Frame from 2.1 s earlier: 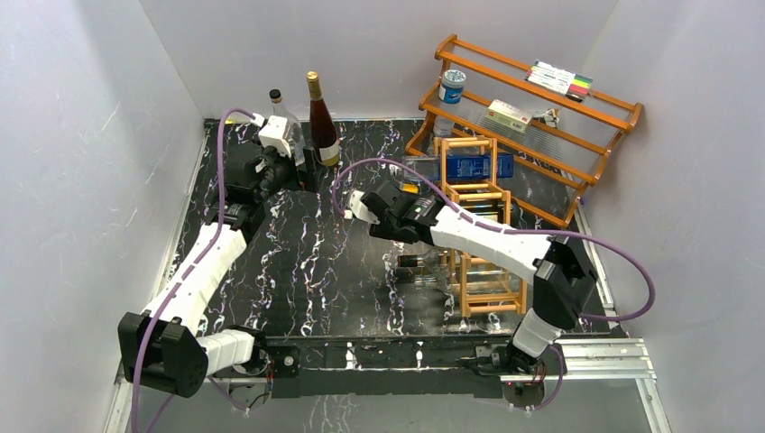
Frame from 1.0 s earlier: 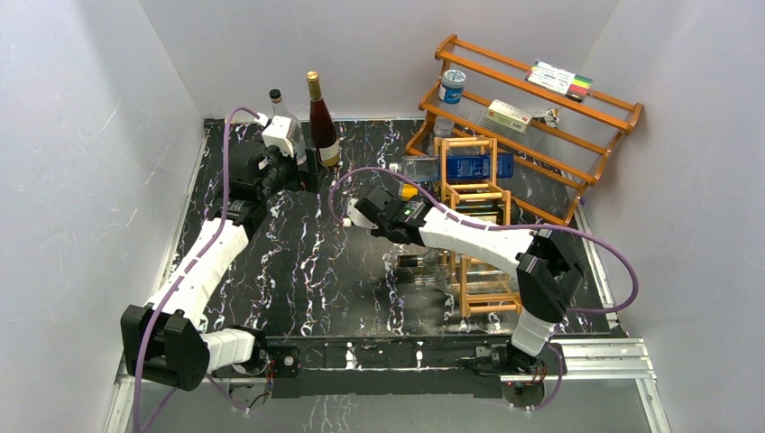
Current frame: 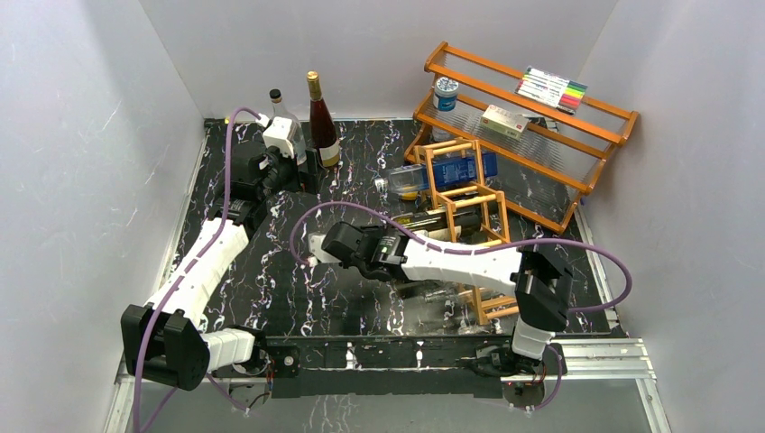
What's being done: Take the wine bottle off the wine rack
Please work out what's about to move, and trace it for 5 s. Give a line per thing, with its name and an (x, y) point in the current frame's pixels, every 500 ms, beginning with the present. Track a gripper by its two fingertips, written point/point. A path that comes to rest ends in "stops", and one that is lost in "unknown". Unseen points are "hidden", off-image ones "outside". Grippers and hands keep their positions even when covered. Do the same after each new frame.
green wine bottle with white label: (428, 228) (399, 236) (354, 246) (343, 244) (355, 244) (351, 248) (351, 249) (351, 249) (351, 249) (325, 230) (280, 185)
robot's left gripper: (295, 162)/(326, 170) (295, 162)/(326, 170) (295, 162)/(326, 170) (293, 162)/(325, 170) (292, 161)/(324, 169) (292, 163)/(325, 171) (305, 164)/(334, 170) (342, 208)/(372, 222) (336, 218)/(365, 233) (344, 220)/(353, 225) (317, 187)/(325, 190)
robot's right gripper: (373, 242)/(373, 227) (352, 249)/(352, 234) (324, 258)/(324, 244) (322, 241)/(328, 227) (337, 224)/(346, 214) (327, 233)/(348, 212) (366, 213)/(396, 184) (404, 201)/(440, 176) (402, 199)/(438, 173) (406, 202)/(442, 177) (409, 201)/(446, 176)

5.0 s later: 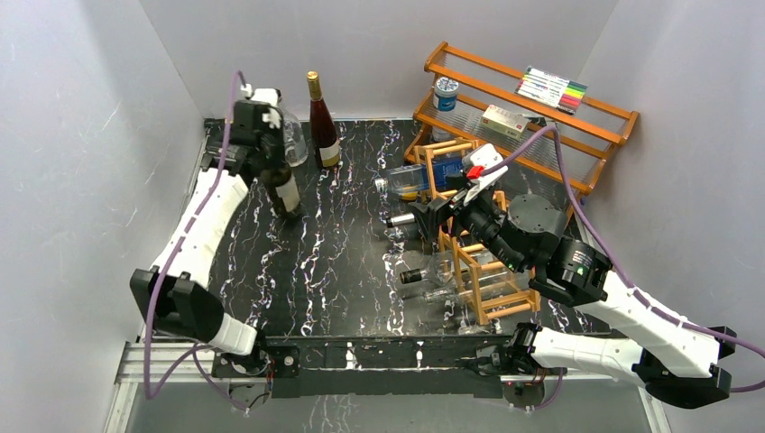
green wine bottle with white label: (280, 184) (254, 158) (251, 138) (252, 135) stops
robot's left gripper: (271, 156)/(280, 156) (233, 121)/(241, 119) (235, 107)/(243, 105) (236, 101)/(243, 100) (229, 98)/(254, 94) (218, 139)/(253, 129) (268, 172)/(294, 168) (285, 174)/(306, 170) stops
robot's right gripper: (410, 202)/(446, 177) (410, 206)/(447, 181) (407, 207)/(443, 182) (405, 207)/(441, 182) (405, 208)/(441, 182) (399, 210)/(434, 184) (383, 218)/(416, 193) (380, 213)/(404, 182) (398, 201)/(408, 166) (408, 198)/(410, 164) (413, 191)/(413, 159)

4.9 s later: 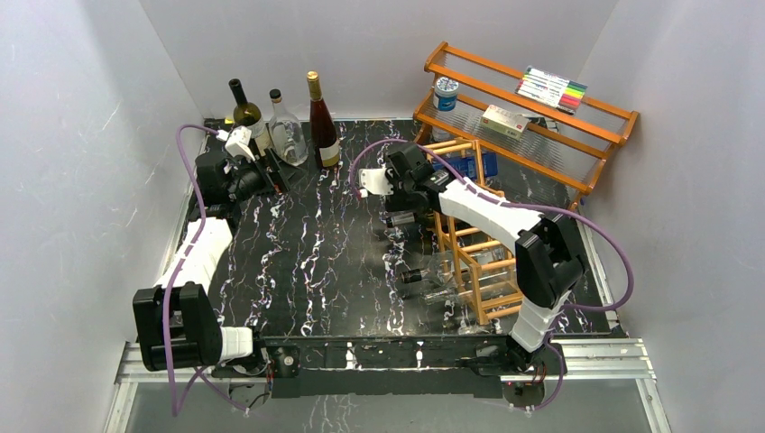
blue square bottle: (440, 173) (440, 173) (435, 175) (412, 185) (394, 193) (377, 202) (360, 218) (345, 239) (350, 226) stops
robot's right gripper: (414, 193)/(414, 160) (414, 187)/(412, 163) (405, 191)/(403, 166) (380, 206)/(375, 182) (365, 216)/(358, 192) (349, 227)/(342, 203) (331, 238)/(327, 211) (322, 225)/(329, 198) (338, 209)/(354, 191) (335, 215)/(350, 196) (330, 222)/(349, 192)

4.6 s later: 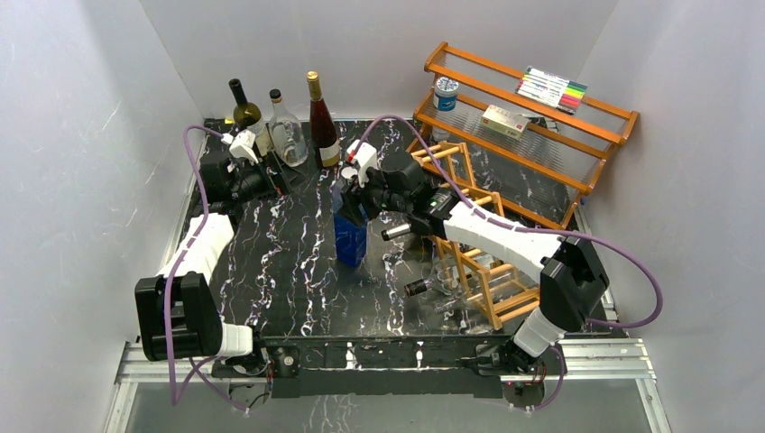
blue square bottle: (349, 226) (347, 226) (346, 225) (345, 225) (345, 225) (345, 225) (345, 225) (329, 219) (276, 192) (245, 169) (246, 158)
robot's left gripper: (287, 182)/(308, 177) (288, 184)/(309, 179) (285, 188)/(312, 186) (287, 168)/(314, 174) (321, 179)/(352, 189) (330, 192)/(365, 204) (334, 199)/(360, 209) (316, 190)/(338, 195) (229, 157)/(251, 154) (225, 135)/(245, 134) (227, 128)/(248, 128)
robot's right gripper: (337, 211)/(353, 193) (331, 223)/(348, 196) (348, 209)/(370, 175) (407, 190)/(444, 171) (410, 191)/(446, 172) (409, 191)/(446, 172) (409, 192)/(446, 173) (409, 193)/(446, 174) (409, 194)/(446, 175) (408, 196)/(445, 175) (400, 200)/(434, 179)

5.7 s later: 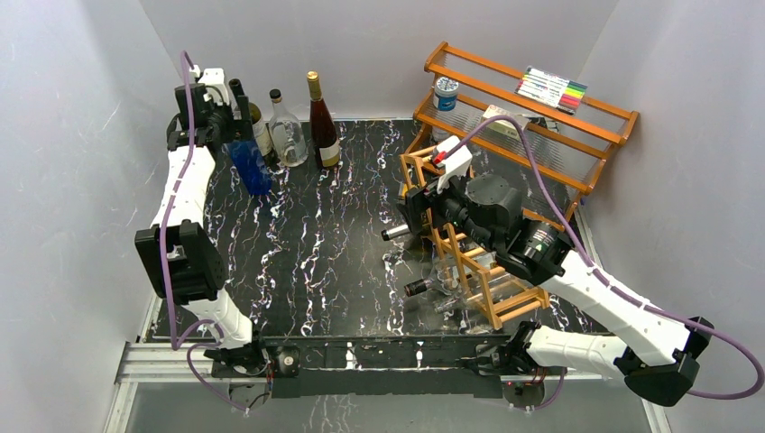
clear uncapped glass bottle: (483, 291) (483, 291) (483, 291) (483, 291) (483, 291) (483, 291) (483, 291) (481, 291) (472, 293) (457, 294) (443, 294)
robot's left gripper: (215, 127)/(250, 127) (222, 134)/(257, 131) (329, 186)/(351, 194) (408, 259)/(425, 274) (440, 284)/(455, 298) (449, 293)/(460, 304) (450, 302)/(462, 314) (455, 308)/(460, 313) (441, 313)/(445, 317) (424, 315)/(428, 319) (407, 314)/(410, 315)
robot's right gripper: (398, 202)/(432, 180) (413, 216)/(444, 189) (439, 259)/(462, 223) (427, 252)/(451, 218) (440, 243)/(468, 208) (443, 241)/(471, 207) (441, 241)/(470, 207) (441, 242)/(470, 207) (438, 241)/(467, 208) (430, 239)/(459, 207) (424, 240)/(452, 208)

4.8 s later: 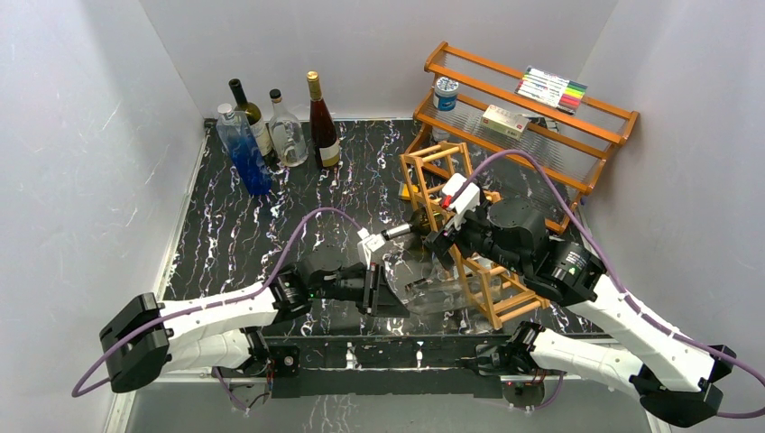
clear uncapped glass bottle: (448, 294) (438, 293) (430, 291) (417, 284) (401, 275) (383, 261) (351, 261) (329, 249) (324, 244) (324, 237) (324, 236)
robot's left gripper: (407, 314)/(410, 315) (398, 312)/(400, 311) (387, 303)/(390, 302) (375, 296)/(377, 294) (364, 281)/(368, 279) (349, 272)/(355, 271) (324, 261)/(333, 263) (306, 246)/(315, 250) (307, 236)/(320, 242) (303, 227)/(328, 238) (298, 210)/(325, 215)
robot's right gripper: (424, 240)/(452, 208) (424, 243)/(450, 211) (423, 243)/(449, 212) (422, 243)/(449, 211) (422, 243)/(448, 212) (415, 242)/(440, 210) (388, 251)/(410, 220) (367, 253)/(387, 226) (373, 249)/(394, 222) stops

